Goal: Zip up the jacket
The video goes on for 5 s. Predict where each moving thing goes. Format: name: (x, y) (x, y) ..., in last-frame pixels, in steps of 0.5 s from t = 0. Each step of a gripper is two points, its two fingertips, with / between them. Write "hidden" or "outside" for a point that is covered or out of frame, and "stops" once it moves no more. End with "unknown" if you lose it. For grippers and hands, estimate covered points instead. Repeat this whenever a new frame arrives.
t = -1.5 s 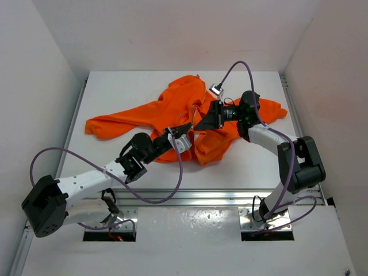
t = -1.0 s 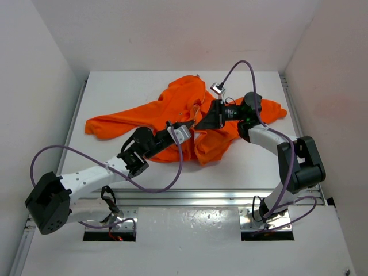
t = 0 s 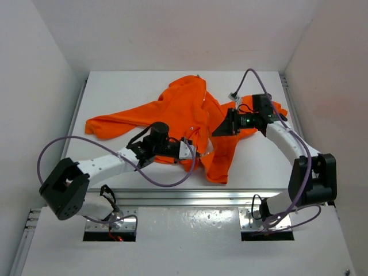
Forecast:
robot's left gripper: (200, 155)/(200, 155) (203, 158)/(203, 158) (202, 155)/(202, 155) (200, 157)/(200, 157) (206, 154)/(206, 154) (209, 153)/(209, 153) (207, 153)/(207, 153) (208, 150)/(208, 150) (208, 149)/(208, 149) (209, 148)/(209, 148) (209, 144)/(208, 147)
robot's right gripper: (212, 134)/(212, 134) (226, 171)/(227, 171) (221, 163)/(221, 163) (220, 157)/(220, 157) (225, 124)/(226, 125) (216, 145)/(220, 144) (217, 146)/(220, 144) (211, 151)/(214, 147) (211, 154)/(214, 149) (208, 152)/(211, 146) (208, 147)/(208, 147)

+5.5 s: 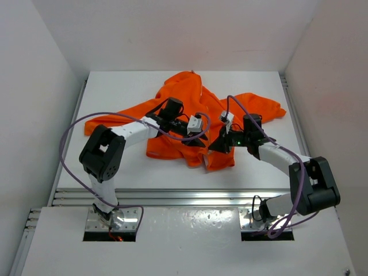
robot's left gripper: (207, 140)/(205, 146) (197, 137)/(195, 146) (196, 136)/(195, 145) (198, 136)/(197, 145) (200, 130)/(201, 140) (201, 126)/(203, 135) stops
robot's right gripper: (208, 147)/(208, 147) (213, 137)/(216, 137) (211, 128)/(210, 131) (213, 130)/(212, 134) (222, 117)/(220, 124) (217, 132)/(219, 135) (216, 146)/(219, 149) (212, 145)/(214, 147) (209, 146)/(212, 148) stops

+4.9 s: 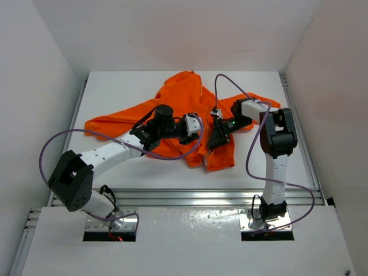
robot's left gripper: (200, 127)/(202, 137) (200, 127)/(202, 137) (200, 127)/(202, 137) (200, 128)/(202, 137) (201, 128)/(203, 138) (201, 128)/(203, 138) (201, 128)/(203, 138) (201, 128)/(203, 138) (201, 128)/(203, 138) (201, 128)/(203, 138) (196, 143)/(197, 153)
robot's right gripper: (207, 146)/(209, 149) (207, 148)/(208, 150) (209, 151)/(209, 152) (210, 154)/(211, 158) (214, 157)/(215, 160) (212, 158)/(213, 162) (209, 157)/(210, 161) (211, 158)/(211, 161) (211, 158)/(212, 160) (210, 157)/(211, 158) (211, 156)/(211, 157)

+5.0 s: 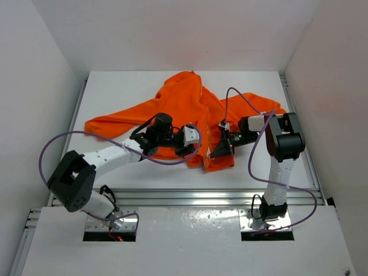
orange jacket: (189, 118) (189, 118) (189, 118) (189, 118) (189, 119) (189, 120) (188, 123) (187, 127) stops
metal zipper pull: (210, 157) (210, 156) (211, 156) (211, 155) (211, 154) (211, 151) (204, 149) (193, 151) stops
robot's left gripper: (197, 141)/(198, 151) (197, 146)/(197, 156) (199, 146)/(199, 155) (200, 149)/(200, 158) (202, 151)/(202, 151) (198, 158)/(198, 158) (190, 162)/(190, 162) (177, 169)/(177, 169) stops
robot's right gripper: (211, 156)/(211, 157) (210, 155)/(210, 155) (210, 155)/(210, 155) (212, 154)/(212, 154) (211, 152)/(211, 153) (212, 150)/(212, 150) (214, 138)/(214, 138) (217, 119)/(218, 119) (205, 161)/(207, 162) (197, 156)/(200, 157) (192, 148)/(193, 146)

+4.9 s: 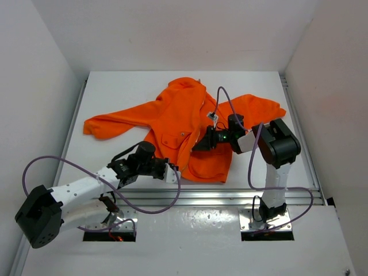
metal zipper pull: (192, 151) (194, 152) (195, 153) (196, 154) (196, 153) (196, 152) (195, 152) (198, 148) (197, 143) (202, 140) (199, 147)
robot's left gripper: (176, 168)/(176, 168) (176, 168)/(176, 168) (177, 165)/(177, 165) (178, 164)/(178, 164) (179, 162)/(179, 163) (180, 162)/(180, 162) (180, 161)/(180, 161) (178, 160)/(178, 160) (173, 159)/(172, 160) (176, 144)/(179, 160) (189, 144)/(191, 157)
robot's right gripper: (192, 148)/(194, 147) (193, 150)/(192, 148) (198, 146)/(200, 144) (204, 158)/(206, 154) (198, 159)/(199, 152) (194, 158)/(196, 151) (193, 152)/(193, 152) (200, 148)/(200, 148) (197, 144)/(197, 144) (202, 142)/(202, 141) (198, 149)/(198, 148)

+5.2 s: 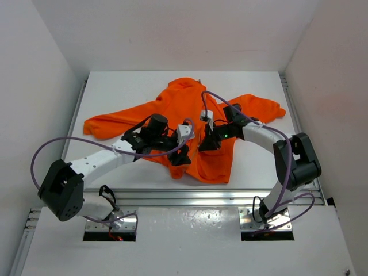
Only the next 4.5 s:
orange jacket: (187, 127) (187, 128) (187, 128) (189, 131) (191, 135) (192, 137) stops
metal zipper pull: (199, 148) (199, 147) (199, 145) (203, 140) (209, 134) (217, 122) (226, 109) (231, 103) (230, 104) (228, 108)
robot's left gripper: (188, 150)/(191, 162) (190, 151)/(195, 161) (191, 156)/(191, 156) (182, 154)/(182, 155) (172, 162)/(172, 162) (166, 161)/(166, 162) (156, 155)/(156, 155) (149, 149)/(149, 150) (141, 121)/(159, 134) (136, 97)/(156, 105)
robot's right gripper: (199, 149)/(199, 149) (199, 149)/(199, 149) (200, 145)/(200, 145) (201, 139)/(201, 139) (209, 136)/(209, 136) (220, 123)/(220, 123) (228, 108)/(228, 108) (236, 102)/(236, 102) (243, 99)/(259, 95) (249, 114)/(266, 110)

